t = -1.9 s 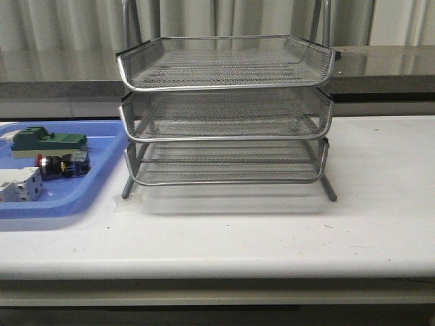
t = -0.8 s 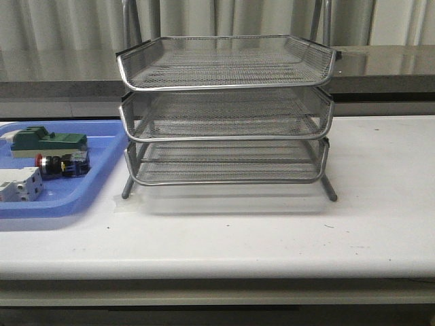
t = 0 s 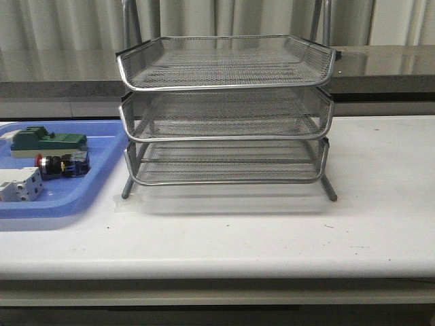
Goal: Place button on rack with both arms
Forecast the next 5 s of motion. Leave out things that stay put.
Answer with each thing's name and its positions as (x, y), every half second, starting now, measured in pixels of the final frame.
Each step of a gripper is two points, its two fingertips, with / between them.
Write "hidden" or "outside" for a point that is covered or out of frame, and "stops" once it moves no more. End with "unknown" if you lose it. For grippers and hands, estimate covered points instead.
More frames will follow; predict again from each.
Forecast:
silver mesh rack tray: (226, 113) (226, 113) (226, 113) (226, 113) (226, 113) (226, 112) (225, 112) (225, 120) (226, 139) stops
robot's right gripper: outside outside (388, 124)/(409, 147) (332, 136)/(347, 155) (313, 130)/(327, 148) (303, 125)/(316, 143) (303, 133)/(309, 142) (308, 157)/(314, 167) (332, 192)/(340, 204) (324, 188)/(349, 219) (339, 190)/(373, 219)

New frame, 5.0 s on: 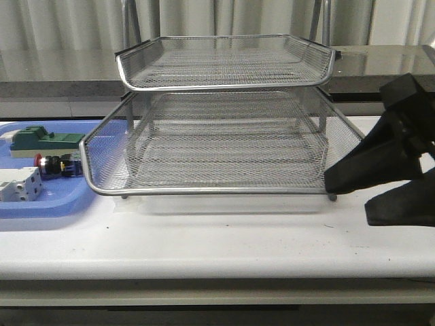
robot's right gripper: (339, 190)/(373, 219) outside outside outside stops

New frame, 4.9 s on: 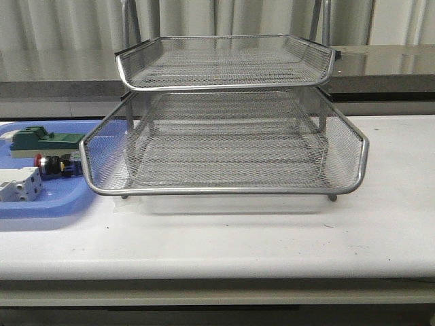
red-capped push button: (63, 165) (63, 165) (63, 165) (63, 165) (63, 165) (63, 165) (63, 165) (63, 164) (63, 146) (63, 103) (68, 64)
robot's left gripper: outside outside/(7, 30) (21, 79)/(37, 97) (50, 116)/(61, 136) (55, 141)/(66, 161) (58, 144)/(67, 165) (62, 159)/(71, 180) (64, 166)/(70, 179) (65, 151)/(69, 159) (56, 103)/(63, 110) (22, 24)/(31, 32)

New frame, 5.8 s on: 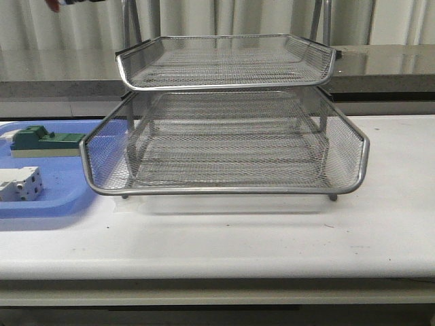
red-capped push button: (76, 1) (183, 74) (217, 126) (213, 147) stops
robot's left gripper: outside (206, 83)/(215, 94) (232, 125)/(242, 138) (230, 124)/(246, 144) (215, 70)/(234, 82) outside outside outside outside outside outside

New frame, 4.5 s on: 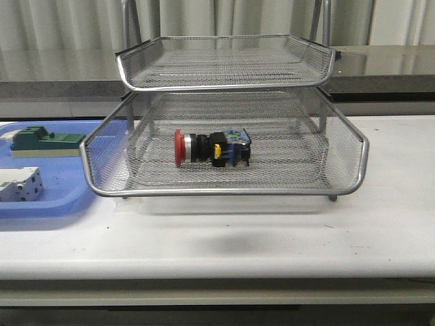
red-capped push button: (213, 147) (213, 147) (213, 147) (213, 147) (213, 147) (213, 147) (213, 147) (213, 144) (215, 134) (217, 119) (217, 118)
silver mesh rack tray: (224, 141) (224, 141) (224, 141) (224, 141) (224, 141) (224, 141) (224, 141) (225, 138) (225, 130) (226, 118) (226, 117)
robot's right gripper: outside outside outside outside outside (304, 168)/(304, 168) (265, 221)/(265, 221) (271, 223)/(271, 223) (263, 186)/(263, 186) (257, 157)/(257, 157) (257, 164)/(257, 164)

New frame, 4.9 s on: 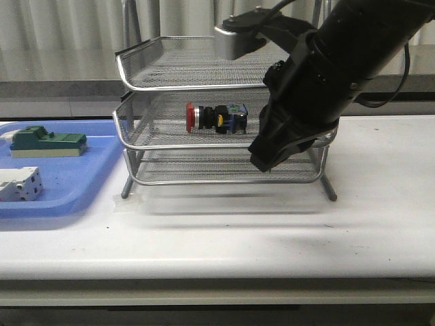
robot's right gripper: (258, 165)/(258, 165) (283, 104)/(283, 104) (428, 33)/(428, 33) outside outside outside outside outside outside outside outside

